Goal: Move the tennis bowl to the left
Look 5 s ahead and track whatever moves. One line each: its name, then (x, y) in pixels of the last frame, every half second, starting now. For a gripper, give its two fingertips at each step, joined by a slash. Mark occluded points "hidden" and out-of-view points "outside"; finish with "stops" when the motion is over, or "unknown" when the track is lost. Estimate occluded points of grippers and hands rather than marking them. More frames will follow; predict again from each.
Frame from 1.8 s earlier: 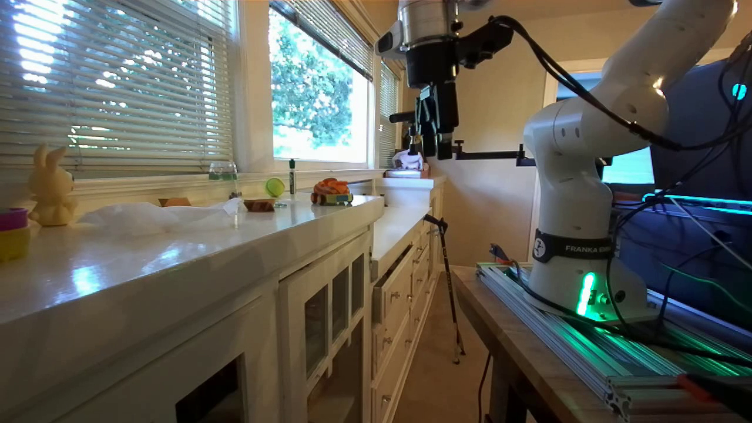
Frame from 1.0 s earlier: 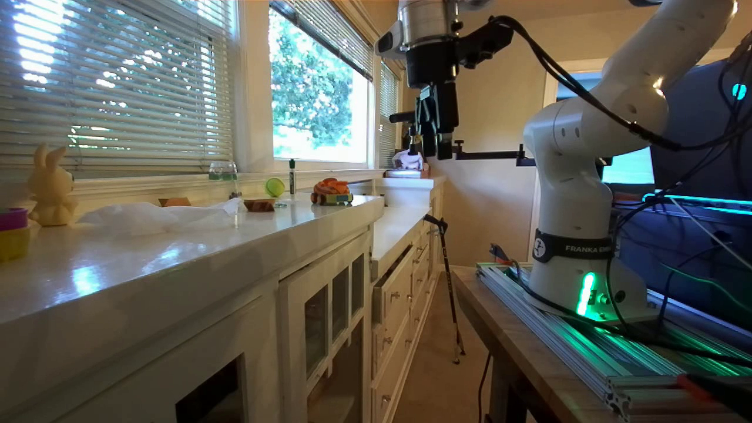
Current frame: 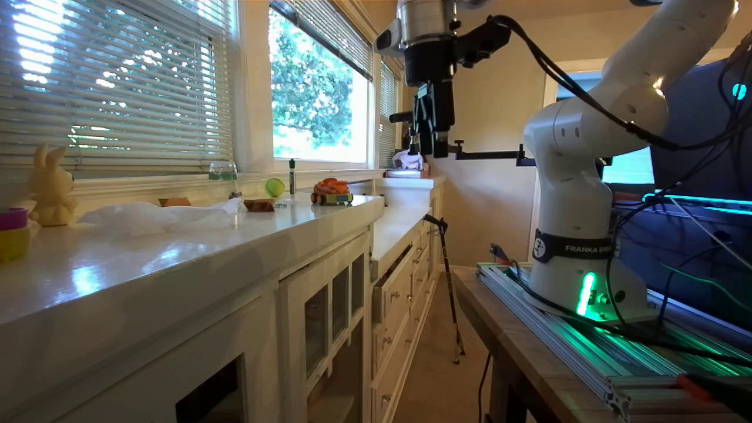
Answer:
gripper: (426, 154)/(439, 157) (386, 147)/(374, 146) (348, 152)/(321, 149) (346, 149)/(316, 145) (325, 130)/(289, 121) (306, 132)/(270, 123) (305, 125)/(272, 122) (304, 126)/(272, 123) (291, 131)/(260, 127) (282, 138)/(253, 138) (286, 142)/(259, 145)

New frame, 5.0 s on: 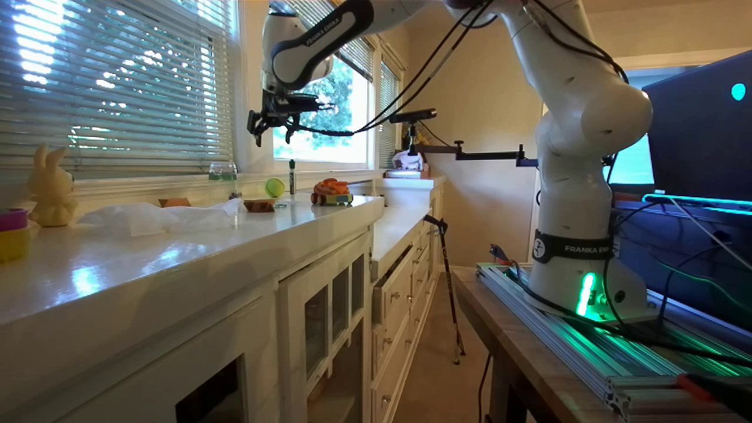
yellow-green tennis ball: (275, 187) (275, 187) (275, 187) (275, 187) (275, 187) (275, 187) (275, 187) (276, 187) (278, 184) (272, 174) (261, 148)
gripper: (286, 142)/(259, 145) (291, 152)/(266, 158) (291, 164)/(265, 170) (288, 173)/(263, 180) (283, 175)/(257, 181) (285, 178)/(260, 184) (287, 177)/(262, 182) (290, 180)/(266, 186) (289, 183)/(272, 188) (285, 177)/(268, 182) (270, 144)/(252, 146)

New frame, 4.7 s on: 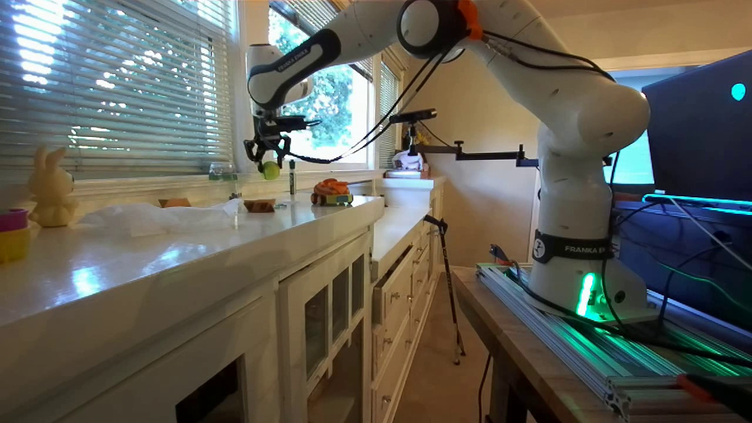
yellow-green tennis ball: (270, 170) (259, 139) (257, 115) (265, 104) (294, 127) (313, 155) (319, 171) (323, 174) (328, 173) stops
gripper: (279, 167)/(261, 171) (267, 134)/(248, 135) (257, 102)/(238, 100) (275, 102)/(258, 97) (304, 124)/(292, 120) (320, 155)/(314, 156) (322, 168)/(320, 172) (322, 168)/(323, 173) (329, 167)/(333, 171) stops

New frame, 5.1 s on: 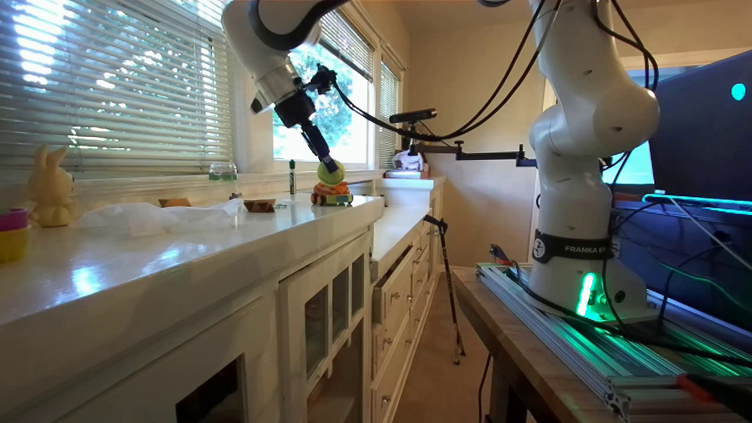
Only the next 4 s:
yellow-green tennis ball: (331, 173) (306, 190) (266, 205) (221, 216) (180, 219) (175, 217) (184, 215) (193, 214) (200, 213)
gripper: (330, 167)/(334, 170) (307, 173)/(306, 173) (268, 168)/(251, 158) (241, 167)/(217, 152) (238, 165)/(213, 151) (245, 133)/(226, 130) (295, 113)/(279, 116) (336, 116)/(318, 116) (336, 125)/(314, 120)

